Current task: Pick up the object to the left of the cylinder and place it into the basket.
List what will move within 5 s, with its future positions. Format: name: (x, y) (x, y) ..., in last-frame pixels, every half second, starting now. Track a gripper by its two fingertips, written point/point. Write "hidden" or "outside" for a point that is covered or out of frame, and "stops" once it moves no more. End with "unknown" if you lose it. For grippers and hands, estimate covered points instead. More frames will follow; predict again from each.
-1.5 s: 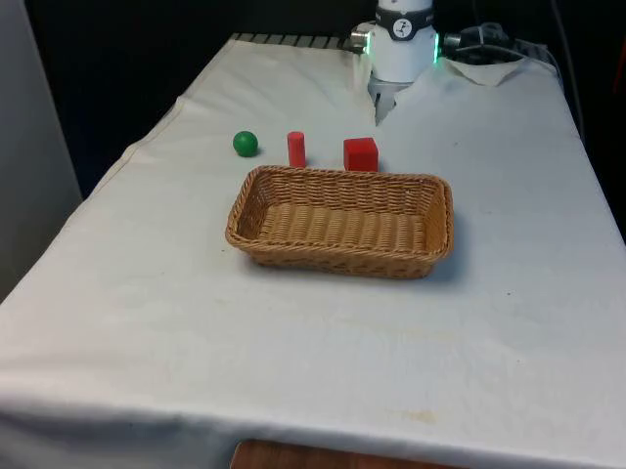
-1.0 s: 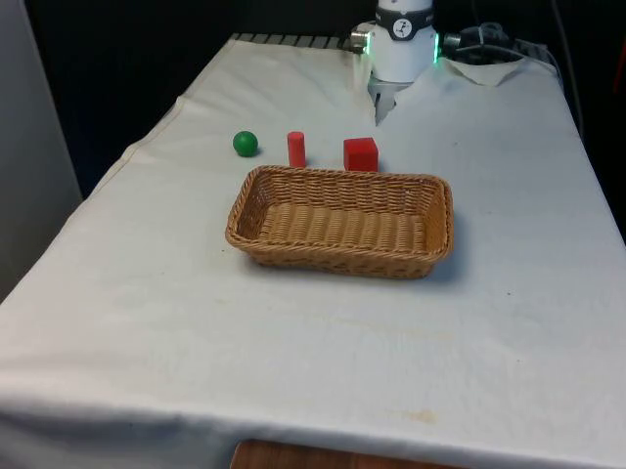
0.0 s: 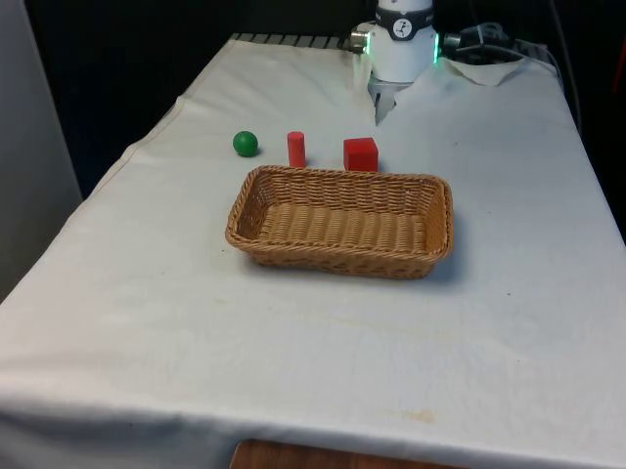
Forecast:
black robot gripper: outside outside outside (353, 8)/(421, 13) (356, 27)/(423, 32) (350, 62)/(413, 67) (340, 88)/(401, 91) (331, 110)/(388, 112) (325, 128)/(380, 129) (326, 137)/(380, 140) (327, 146)/(381, 150)

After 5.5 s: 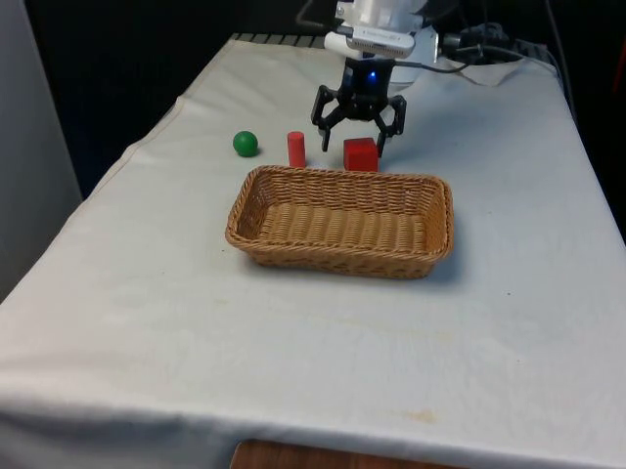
red cube: (360, 156) (360, 156) (360, 156) (360, 156) (357, 152) (354, 148) (351, 139) (346, 129) (337, 159) (330, 201) (324, 220)
black robot gripper: (325, 150)/(379, 156) (324, 149)/(379, 156) (326, 151)/(379, 158) (325, 153)/(379, 160) (329, 153)/(375, 159) (333, 152)/(371, 157) (332, 146)/(369, 149) (325, 136)/(365, 142) (316, 163)/(355, 171) (307, 202)/(347, 212) (302, 205)/(355, 218)

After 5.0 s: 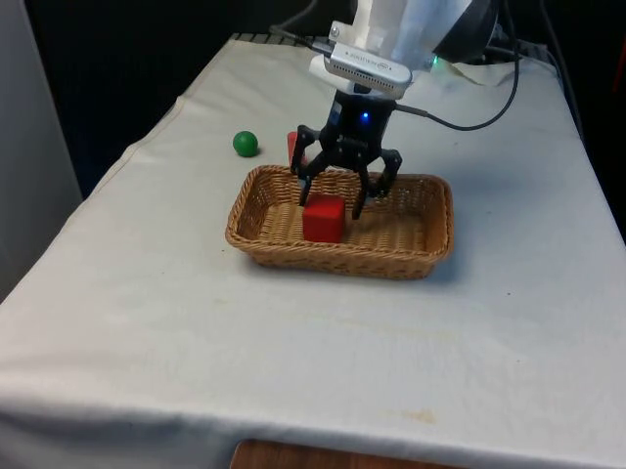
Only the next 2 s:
black robot gripper: (302, 205)/(355, 218) (296, 196)/(362, 213) (294, 181)/(362, 197) (292, 153)/(364, 167) (291, 137)/(365, 149)

